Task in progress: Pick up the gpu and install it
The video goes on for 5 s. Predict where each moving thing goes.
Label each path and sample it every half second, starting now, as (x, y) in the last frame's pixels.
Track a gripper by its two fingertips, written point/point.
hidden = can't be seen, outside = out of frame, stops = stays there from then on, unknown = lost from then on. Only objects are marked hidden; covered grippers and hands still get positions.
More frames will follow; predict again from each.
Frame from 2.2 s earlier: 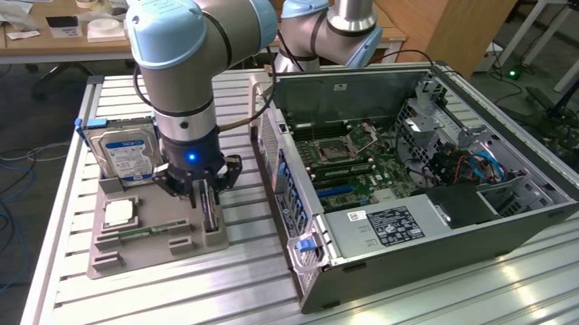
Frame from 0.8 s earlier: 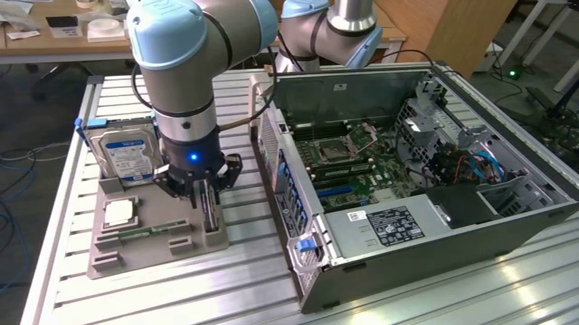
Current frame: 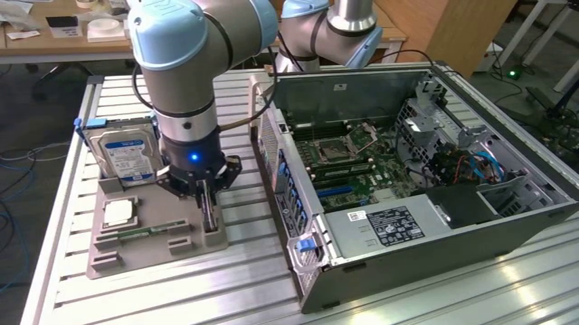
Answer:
graphics card: (205, 194) (205, 194) (205, 194) (205, 194) (205, 194) (205, 193) (205, 188) (204, 181) (202, 174) (200, 166) (199, 158)
gripper: (213, 203)/(200, 206) (213, 203)/(201, 206) (213, 204)/(202, 205) (213, 204)/(202, 205) (213, 204)/(202, 205) (213, 203)/(202, 205) (212, 200)/(201, 201) (211, 192)/(200, 194) (210, 185)/(199, 187) (209, 177)/(197, 179) (208, 169)/(196, 171)

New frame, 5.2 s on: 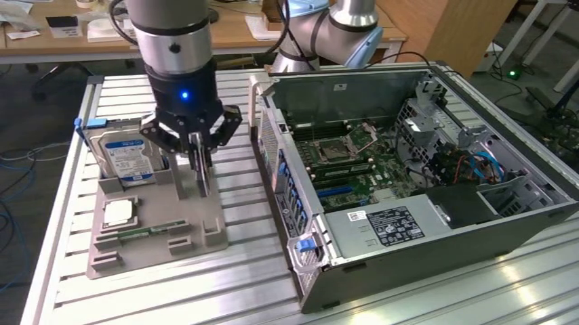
graphics card: (198, 155) (196, 150) (194, 145) (192, 140) (190, 135) (187, 122) (185, 109) (183, 97) (188, 96) (193, 96) (198, 95)
gripper: (208, 166)/(195, 168) (207, 159)/(194, 161) (205, 155)/(193, 157) (199, 154)/(186, 155) (197, 145)/(184, 146) (195, 133)/(181, 134) (193, 121)/(179, 122) (192, 110)/(177, 111) (192, 109)/(176, 110) (192, 109)/(177, 110) (199, 108)/(184, 109)

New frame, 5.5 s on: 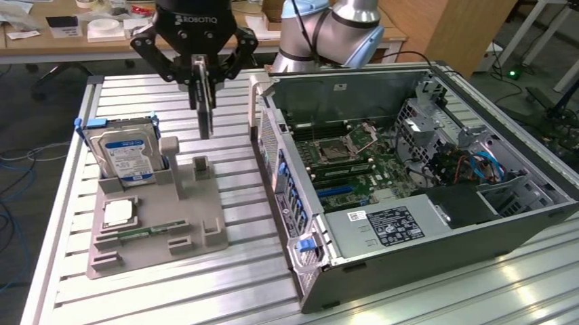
graphics card: (203, 95) (217, 94) (232, 93) (246, 92) (260, 91) (275, 90) (288, 88) (301, 87) (314, 85) (329, 84) (351, 82)
gripper: (209, 108)/(194, 109) (221, 107)/(206, 108) (235, 106)/(221, 106) (248, 104)/(234, 105) (261, 103)/(248, 104) (274, 101)/(261, 102) (287, 100)/(275, 101) (299, 99)/(287, 99) (312, 97)/(300, 98) (324, 96)/(312, 97) (357, 92)/(346, 93)

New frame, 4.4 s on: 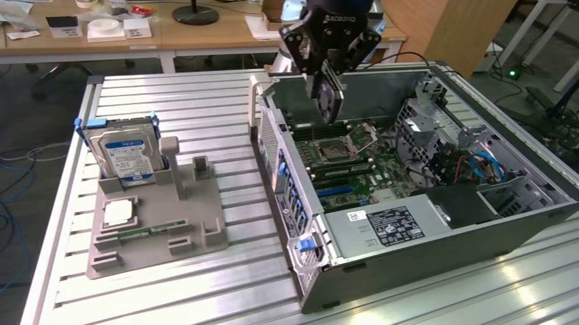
graphics card: (325, 84) (347, 82) (369, 80) (383, 79) (392, 78) (401, 77) stops
gripper: (322, 96)/(310, 97) (348, 93)/(337, 94) (368, 91)/(358, 92) (379, 90)/(368, 91) (389, 89)/(379, 89) (399, 88)/(390, 88) (405, 87)/(395, 88) stops

